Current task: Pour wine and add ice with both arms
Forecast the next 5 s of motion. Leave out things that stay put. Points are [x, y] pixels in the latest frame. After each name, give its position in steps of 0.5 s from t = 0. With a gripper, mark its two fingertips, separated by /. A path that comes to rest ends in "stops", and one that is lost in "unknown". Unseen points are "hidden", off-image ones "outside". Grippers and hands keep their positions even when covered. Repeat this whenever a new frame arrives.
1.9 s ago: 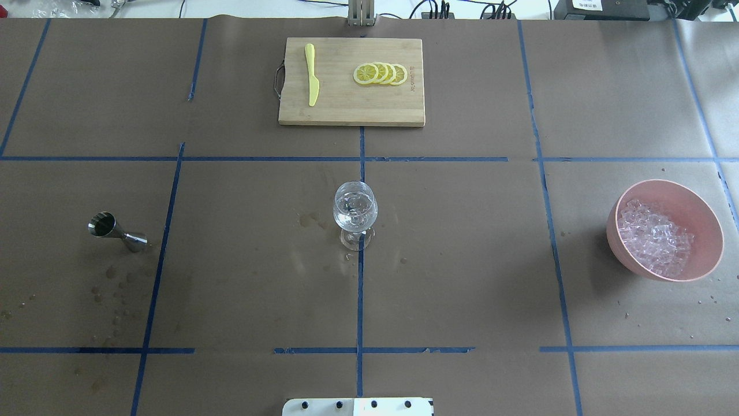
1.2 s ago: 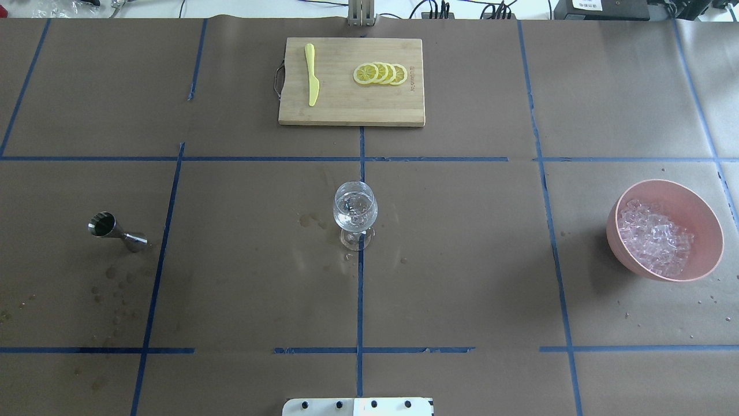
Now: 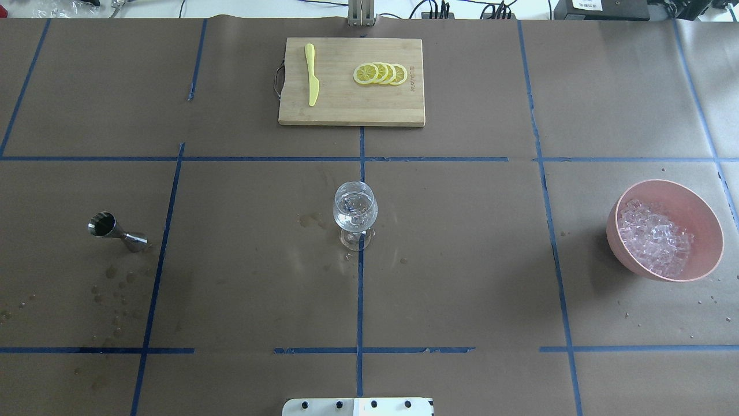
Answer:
robot's left gripper: outside outside outside/[9, 211] [40, 220]/[74, 236] [68, 223]/[105, 235] [79, 227]/[120, 237] [87, 222]/[129, 230] [88, 214]/[132, 220] [99, 213]/[142, 218] [102, 213]/[140, 217] [124, 215]/[138, 217]
robot's right gripper: outside [729, 147]/outside [724, 151]/outside [720, 153]/outside [718, 153]/outside stops

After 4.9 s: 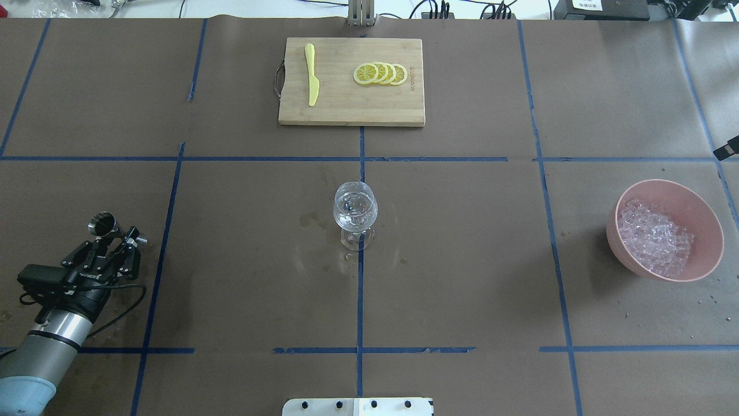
steel jigger: [118, 232] [120, 231] [146, 225] [174, 218] [203, 212] [232, 212] [261, 212] [279, 206] [288, 198] [298, 197] [314, 193]
robot's left gripper: [117, 214]/[140, 217] [129, 216]/[138, 217] [143, 209]/[153, 211] [181, 203]/[191, 207] [218, 193]/[229, 199] [246, 190]/[257, 197] [276, 190]/[286, 197] [296, 189]/[305, 197] [302, 181]/[310, 190] [307, 181]/[314, 191] [322, 179]/[327, 189]
robot's right gripper: [715, 157]/outside [715, 158]/outside [714, 156]/outside [713, 156]/outside [711, 157]/[737, 145] [711, 157]/[737, 145] [710, 156]/[736, 144] [706, 159]/[732, 146] [702, 161]/[727, 149] stops

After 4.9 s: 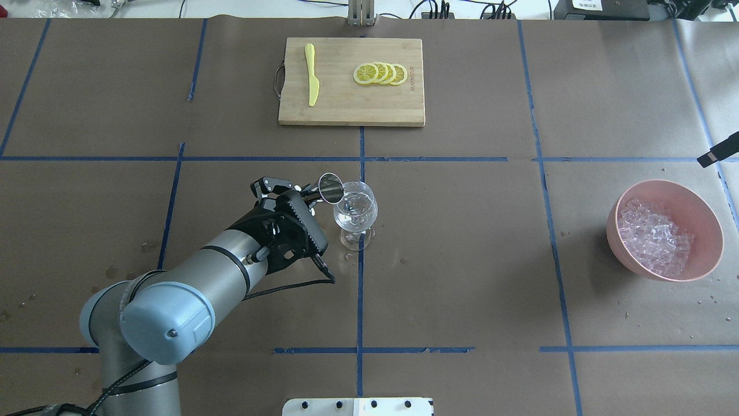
steel jigger: [313, 193] [317, 192] [321, 191] [319, 186] [313, 180] [311, 177] [307, 173] [289, 172] [251, 179] [200, 190] [144, 200]
robot's left gripper: [321, 179]/[327, 189] [326, 177]/[330, 188] [329, 174]/[331, 185] [330, 169]/[330, 181] [324, 160]/[323, 172] [324, 159]/[322, 170] [323, 155]/[322, 166] [291, 154]/[295, 165] [256, 164]/[264, 174] [211, 178]/[220, 185] [142, 191]/[152, 196]

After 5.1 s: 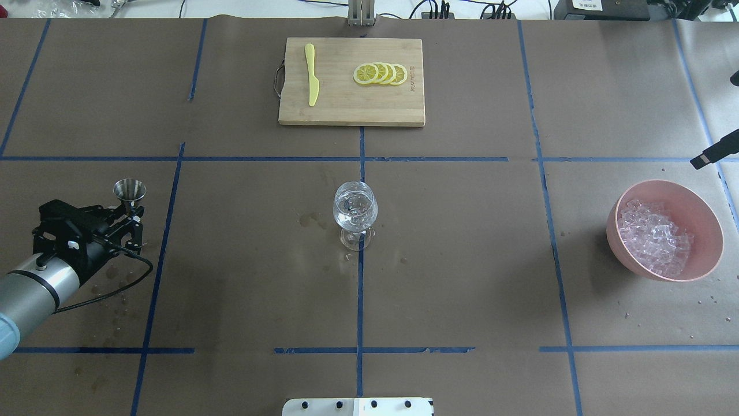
steel jigger: [132, 202] [105, 230] [83, 228] [67, 225] [69, 232] [71, 238] [73, 243] [75, 247] stops
robot's left gripper: [129, 195]/[140, 199] [113, 219]/[124, 221] [92, 213]/[103, 214] [73, 209]/[84, 209] [69, 211]/[80, 211] [76, 222]/[87, 223] [81, 228]/[92, 228] [82, 232]/[93, 232] [82, 233]/[93, 234] [81, 234]/[93, 235] [66, 237]/[104, 239]

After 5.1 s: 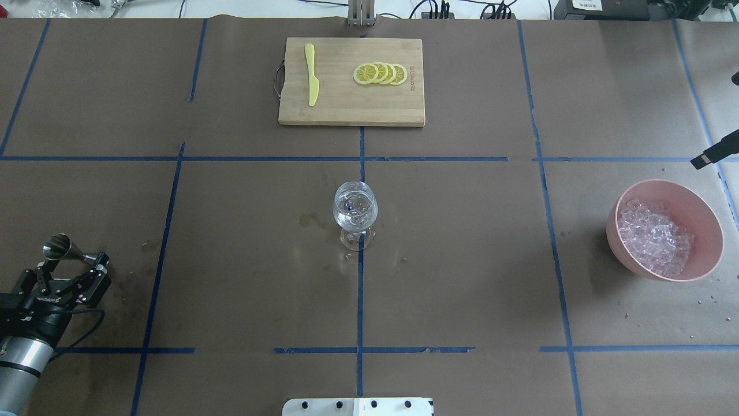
robot's left gripper: [61, 239]/[107, 242] [61, 243]/[107, 250] [65, 257]/[108, 268] [53, 276]/[94, 292] [26, 289]/[64, 309] outside/[27, 305] outside/[3, 254] outside outside outside outside
robot's right gripper: [693, 165]/[717, 152] [693, 166]/[718, 152] [693, 165]/[718, 152] [693, 165]/[717, 151] [691, 161]/[716, 148] [671, 156]/[699, 146] [642, 175]/[675, 168] [645, 207]/[678, 201] [638, 224]/[672, 223] [643, 231]/[662, 231] [654, 236]/[664, 236]

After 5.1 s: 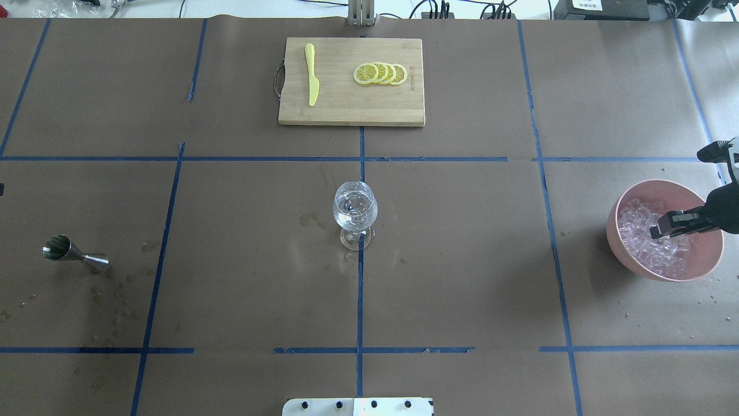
clear ice cube: [654, 235] [628, 205] [530, 197] [423, 192] [357, 191] [356, 199] [355, 206] stops
robot's left gripper: outside outside outside/[0, 175] outside/[0, 174] outside outside outside outside outside outside outside
robot's right gripper: [652, 233]/[662, 232] [607, 186]/[618, 188] [476, 172]/[487, 177] [380, 174]/[393, 181] [361, 174]/[377, 184] [356, 166]/[401, 195] [447, 159]/[490, 183] [578, 138]/[622, 151] [685, 116]/[728, 119] [737, 122]/outside outside

